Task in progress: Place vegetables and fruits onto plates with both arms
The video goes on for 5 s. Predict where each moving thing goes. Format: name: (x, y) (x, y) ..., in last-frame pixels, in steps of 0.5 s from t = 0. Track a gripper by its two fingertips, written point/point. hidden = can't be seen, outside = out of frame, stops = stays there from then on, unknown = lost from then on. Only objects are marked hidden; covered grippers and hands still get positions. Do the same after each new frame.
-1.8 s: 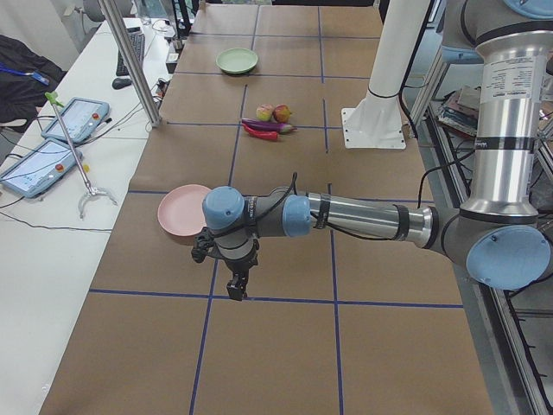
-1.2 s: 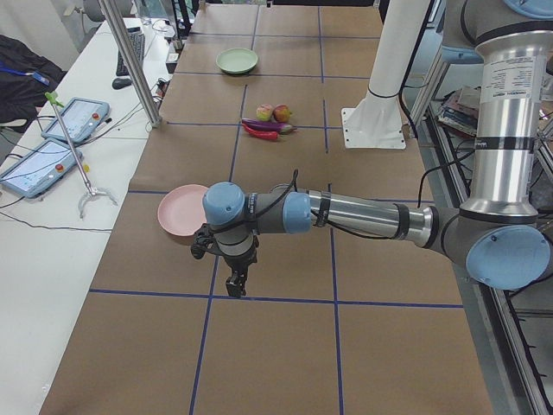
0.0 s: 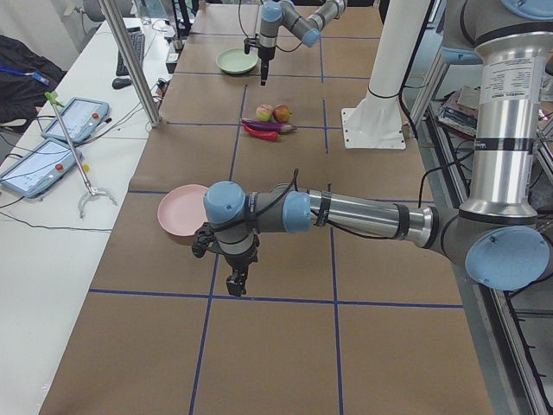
red pomegranate: (282, 113) (282, 113) (282, 113) (282, 113) (266, 91) (250, 69) (238, 52) (240, 54) (242, 56) hidden hidden
robot's right gripper: (262, 85)/(262, 75) (273, 111)/(273, 99) (277, 118)/(277, 105) (280, 119)/(280, 107) (274, 101)/(275, 92) (248, 68)/(247, 59) (237, 56)/(236, 48) (239, 57)/(238, 50) (235, 58)/(234, 49) (236, 83)/(237, 74) (252, 110)/(254, 98)

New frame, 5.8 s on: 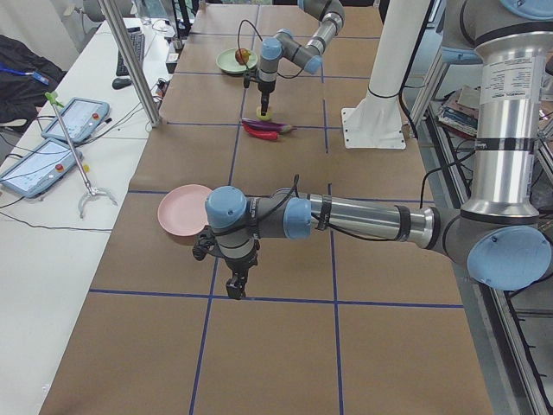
yellow-pink peach: (264, 112) (256, 105) (248, 98) (235, 74) (227, 55) (231, 59) stops
robot's left gripper: (242, 295)/(253, 266) (242, 295)/(253, 266) (241, 294)/(253, 265) (240, 292)/(251, 264) (238, 290)/(251, 261) (238, 289)/(250, 260) (233, 285)/(246, 257) (209, 267)/(226, 241) (205, 228)/(217, 204) (228, 176)/(238, 157) (257, 142)/(262, 127)
robot's right gripper: (263, 117)/(264, 104) (268, 120)/(268, 107) (260, 113)/(260, 103) (235, 78)/(234, 68) (233, 55)/(231, 47) (236, 59)/(233, 50) (232, 53)/(230, 42) (235, 21)/(233, 12) (263, 5)/outside (273, 5)/outside (273, 5)/outside

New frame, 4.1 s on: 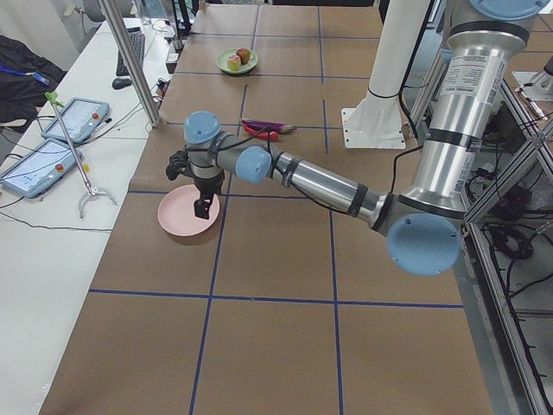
purple eggplant: (268, 126) (268, 126) (268, 126) (268, 126) (265, 127) (245, 132) (225, 136) (209, 157) (197, 184) (187, 205) (187, 204)
robot's left gripper: (207, 215)/(219, 193) (234, 167)/(242, 149) (261, 137)/(265, 122) (270, 129)/(272, 117) (271, 132)/(272, 123) (265, 125)/(265, 121) (234, 135)/(234, 129) (204, 169)/(205, 164) (194, 198)/(196, 192) (198, 191)/(203, 174) (218, 157)/(220, 140)

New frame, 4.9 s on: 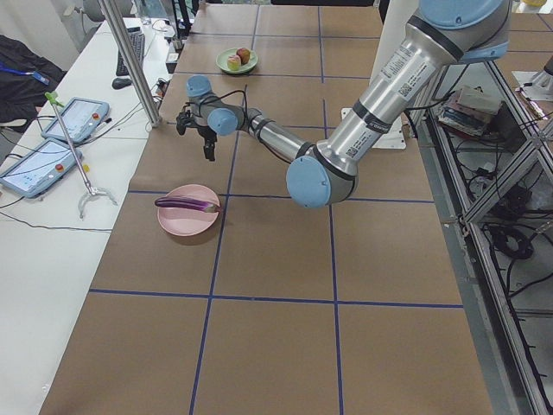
red chili pepper: hidden hidden (261, 134) (254, 135) (240, 138) (222, 159) (201, 190) (181, 222) (177, 227) stops
robot's left gripper: (212, 162)/(215, 144) (248, 143)/(250, 129) (267, 141)/(269, 128) (271, 142)/(272, 133) (259, 142)/(260, 137) (218, 159)/(219, 154) (186, 195)/(188, 190) (183, 210)/(190, 197) (184, 215)/(194, 197) (187, 243)/(200, 219) (234, 276)/(240, 246)

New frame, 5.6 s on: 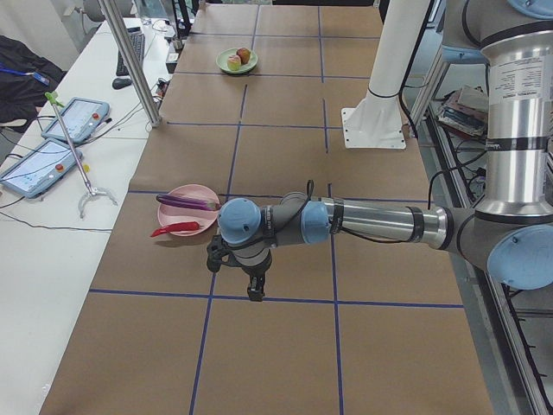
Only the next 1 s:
robot's left gripper: (261, 294)/(265, 263) (264, 306)/(269, 275) (263, 306)/(268, 274)

